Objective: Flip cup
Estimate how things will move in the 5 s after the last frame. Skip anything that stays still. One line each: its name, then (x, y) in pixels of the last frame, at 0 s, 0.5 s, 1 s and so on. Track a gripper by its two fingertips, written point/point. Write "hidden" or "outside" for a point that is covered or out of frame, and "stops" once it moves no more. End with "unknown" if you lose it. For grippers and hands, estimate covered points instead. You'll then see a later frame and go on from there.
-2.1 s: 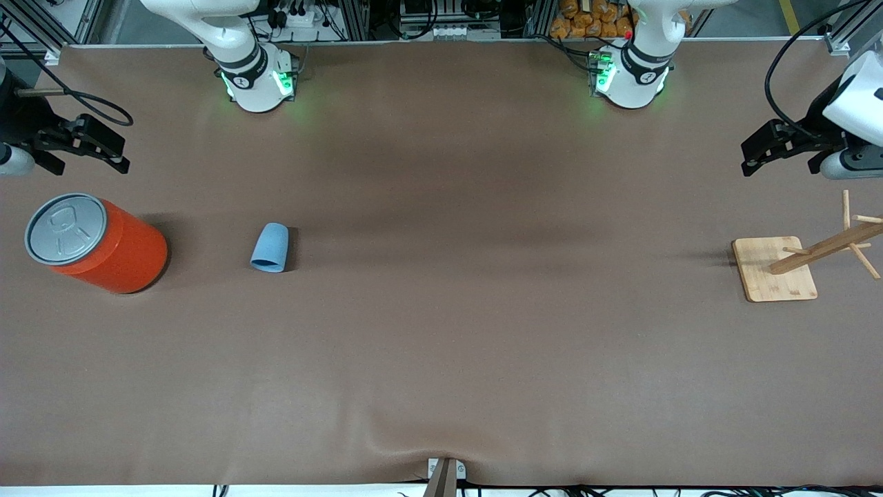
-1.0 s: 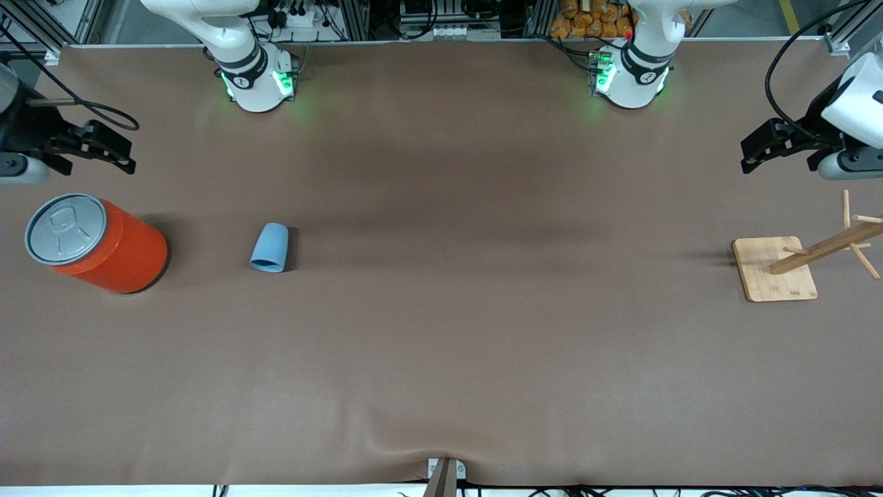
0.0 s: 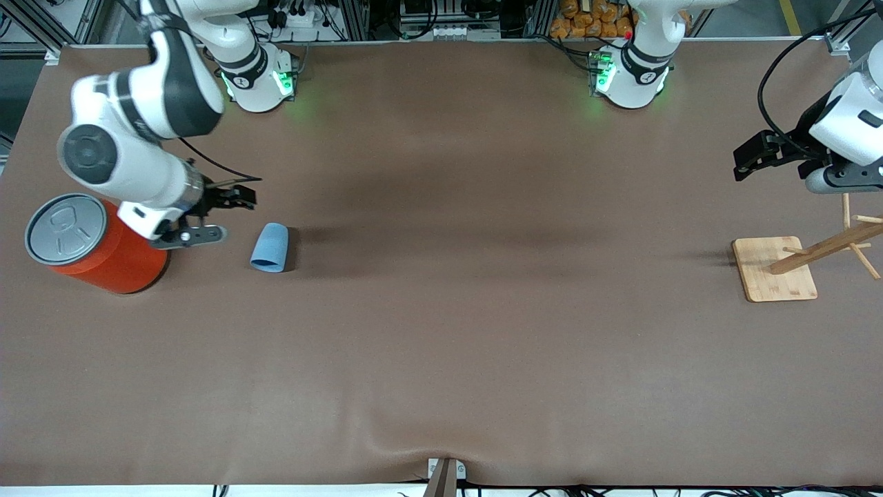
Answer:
blue cup: (272, 247) (272, 247) (272, 247) (273, 250) (309, 255) (378, 261) (450, 253) (476, 229) stops
robot's left gripper: (739, 176)/(797, 174) (739, 176)/(797, 175) (739, 177)/(798, 176) (739, 178)/(798, 178) (736, 183)/(794, 184) (733, 186)/(790, 186) (677, 214)/(722, 216) (608, 257)/(633, 251) (589, 269)/(606, 259) (575, 272)/(587, 265) (562, 264)/(570, 257)
robot's right gripper: (206, 211)/(249, 205) (245, 221)/(283, 214) (245, 236)/(281, 232) (254, 244)/(288, 242) (262, 250)/(290, 248) (333, 261)/(363, 247) (435, 262)/(447, 235) (478, 240)/(477, 215) stops

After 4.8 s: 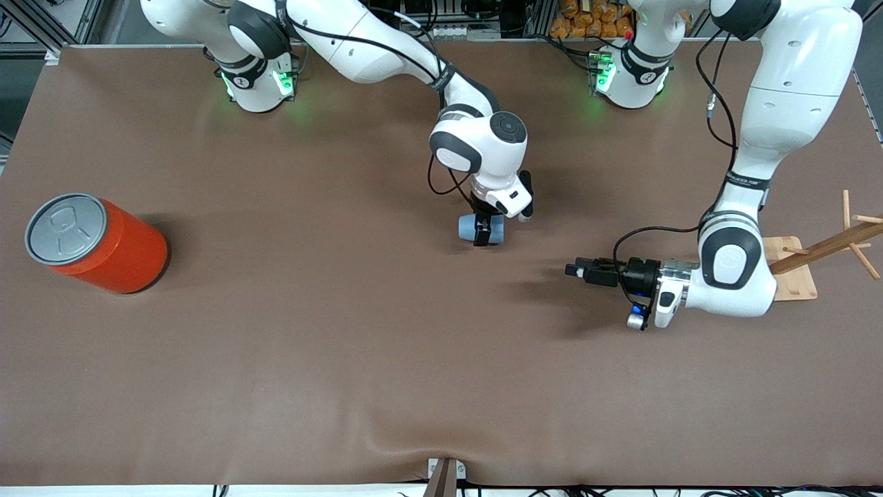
blue cup: (480, 229) (480, 237) (479, 247) (479, 254) (479, 254) (479, 253) (479, 253) (492, 265) (548, 281) (645, 305) (672, 316)
robot's left gripper: (566, 269)/(575, 261) (554, 260)/(559, 255) (535, 257)/(541, 253) (516, 265)/(523, 262) (502, 265)/(510, 263) (482, 261)/(491, 260) (480, 257)/(482, 257) (485, 267)/(486, 267) (543, 283)/(545, 283) (638, 307)/(640, 307) (662, 317)/(665, 317)
robot's right gripper: (477, 245)/(477, 215) (472, 234)/(473, 202) (423, 248)/(438, 212) (276, 285)/(314, 249) (167, 282)/(219, 257) (124, 231)/(179, 232) (79, 164)/(129, 174) (84, 163)/(133, 173) (72, 169)/(126, 176) stops

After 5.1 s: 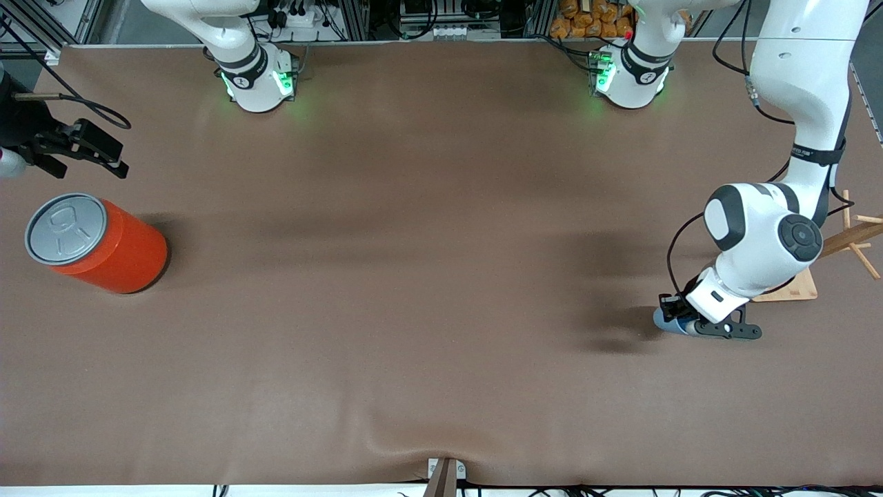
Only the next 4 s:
robot's left gripper: (665, 318)/(668, 319) (666, 316)/(675, 316) (663, 306)/(702, 307) (717, 284)/(766, 285) (757, 215)/(813, 212) (750, 185)/(806, 181) (747, 176)/(802, 173) stops

